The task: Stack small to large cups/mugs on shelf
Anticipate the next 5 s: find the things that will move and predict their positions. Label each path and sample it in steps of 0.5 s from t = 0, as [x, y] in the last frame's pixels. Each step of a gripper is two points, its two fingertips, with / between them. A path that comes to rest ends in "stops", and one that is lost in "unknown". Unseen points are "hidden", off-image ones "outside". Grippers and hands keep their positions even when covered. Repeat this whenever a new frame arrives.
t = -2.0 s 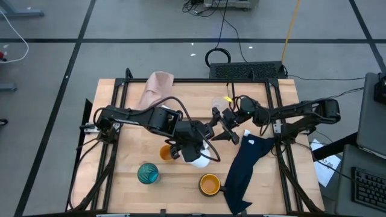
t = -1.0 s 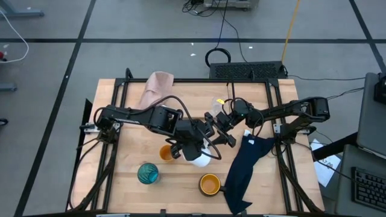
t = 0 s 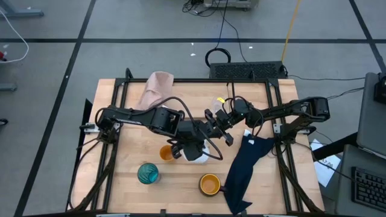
white mug: [198, 152] [200, 152] [204, 152] [212, 148] [209, 142] [214, 137] [212, 124] [206, 118] [202, 117] [200, 115] [200, 111]
robot's left gripper: [204, 146]/[204, 146] [205, 144]/[205, 145] [208, 138]/[205, 140] [206, 127]/[203, 130] [181, 121]/[180, 125] [146, 118]/[147, 122] [143, 121]/[145, 125] [148, 118]/[150, 121] [149, 115]/[152, 118] [151, 117]/[153, 121] [151, 119]/[153, 122]
robot's right gripper: [202, 138]/[201, 137] [201, 137]/[200, 136] [201, 138]/[201, 138] [200, 137]/[200, 136] [197, 126]/[197, 126] [207, 120]/[207, 120] [216, 103]/[217, 102] [214, 99]/[214, 99] [212, 102]/[213, 102] [210, 103]/[210, 103] [211, 98]/[211, 98]

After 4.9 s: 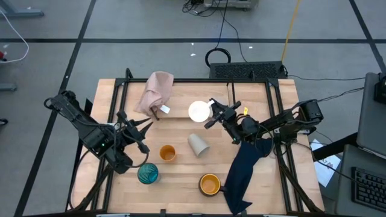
white mug: [200, 112] [201, 110] [200, 110] [197, 110] [196, 111] [195, 113] [193, 114] [190, 115] [190, 113] [194, 109] [196, 108]
robot's right gripper: [211, 99]/[211, 99] [212, 96]/[212, 96] [210, 96]/[211, 96] [208, 98]/[208, 98] [207, 101]/[207, 101] [206, 102]/[206, 102] [203, 104]/[203, 104] [197, 104]/[197, 104] [203, 102]/[204, 102] [207, 103]/[207, 103] [209, 102]/[210, 102]

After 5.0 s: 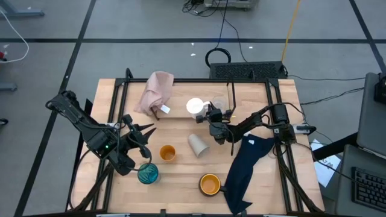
robot's left gripper: [154, 124]/[156, 127] [155, 125]/[156, 128] [155, 125]/[157, 129] [156, 127]/[157, 131] [156, 127]/[157, 131] [156, 127]/[157, 131] [156, 128]/[157, 132] [156, 129]/[158, 133] [156, 129]/[158, 133] [156, 129]/[158, 133] [158, 133]/[159, 137]

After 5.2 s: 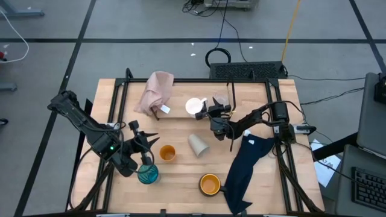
robot's right gripper: [204, 100]/[212, 98] [203, 102]/[213, 99] [204, 103]/[215, 100] [207, 102]/[218, 99] [207, 104]/[217, 101] [206, 106]/[216, 102] [210, 106]/[221, 99] [216, 100]/[224, 91] [215, 93]/[221, 84] [211, 91]/[216, 81] [217, 97]/[221, 87]

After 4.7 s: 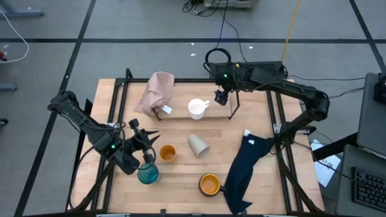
robot's right gripper: [215, 92]/[220, 82] [216, 100]/[220, 91] [218, 103]/[221, 94] [216, 103]/[220, 94] [208, 104]/[211, 95] [200, 108]/[202, 99] [200, 104]/[202, 95] [200, 105]/[202, 96] [200, 103]/[201, 98] [200, 101]/[201, 99] [201, 99]/[201, 99]

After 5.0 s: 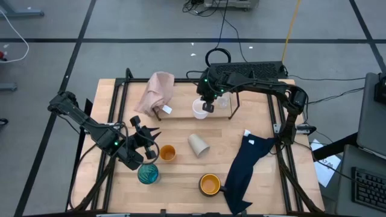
robot's right gripper: [201, 99]/[201, 99] [202, 96]/[202, 96] [202, 96]/[203, 95] [201, 96]/[202, 93] [212, 93]/[213, 89] [222, 91]/[223, 87] [224, 91]/[225, 87] [223, 90]/[224, 86] [222, 92]/[223, 88] stops

